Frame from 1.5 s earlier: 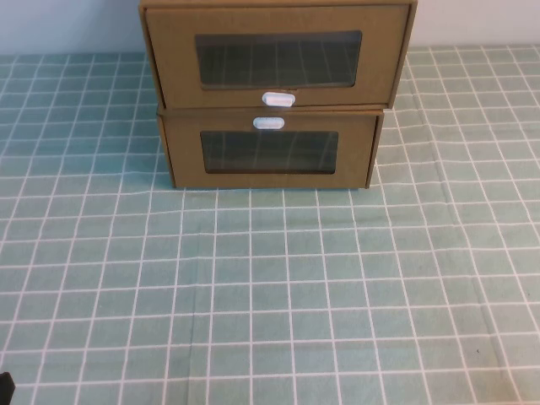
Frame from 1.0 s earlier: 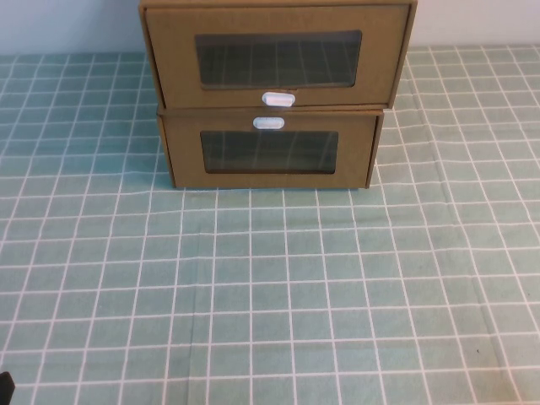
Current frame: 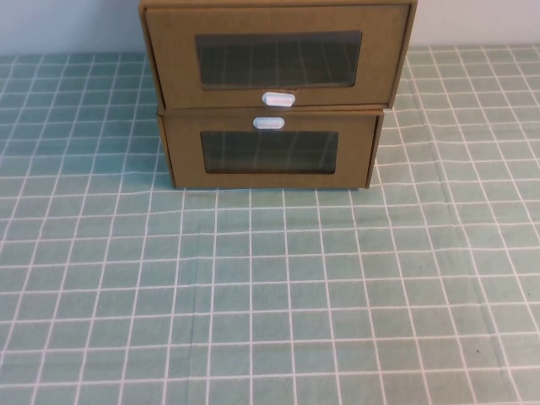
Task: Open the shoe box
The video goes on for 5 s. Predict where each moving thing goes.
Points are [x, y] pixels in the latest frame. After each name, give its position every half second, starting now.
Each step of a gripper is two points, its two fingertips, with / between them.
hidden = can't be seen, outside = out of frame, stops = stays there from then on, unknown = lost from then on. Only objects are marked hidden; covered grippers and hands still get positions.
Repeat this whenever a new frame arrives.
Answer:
brown cardboard shoe box drawer with window: [278, 57] [278, 57] [278, 57] [278, 57] [278, 59] [278, 60] [280, 66] [282, 71] [282, 70] [281, 69] [277, 66]
right gripper: outside outside outside outside outside [348, 191]/[351, 171] [312, 173]/[319, 154] [280, 151]/[289, 129] [272, 132]/[280, 108] [273, 121]/[278, 103] [272, 110]/[274, 98]

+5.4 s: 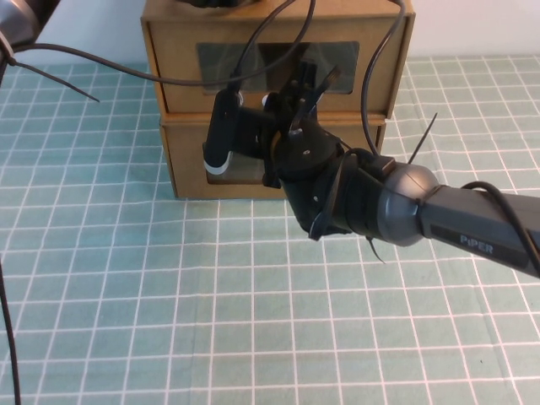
brown cardboard shoe box drawer with window: [277, 66] [277, 77] [279, 97] [283, 112] [282, 117] stops
right gripper: [272, 109]/[274, 98] [271, 138]/[274, 128] [272, 184]/[275, 174] [277, 216]/[280, 207] [270, 235]/[278, 221] [262, 249]/[272, 234] outside outside outside outside outside

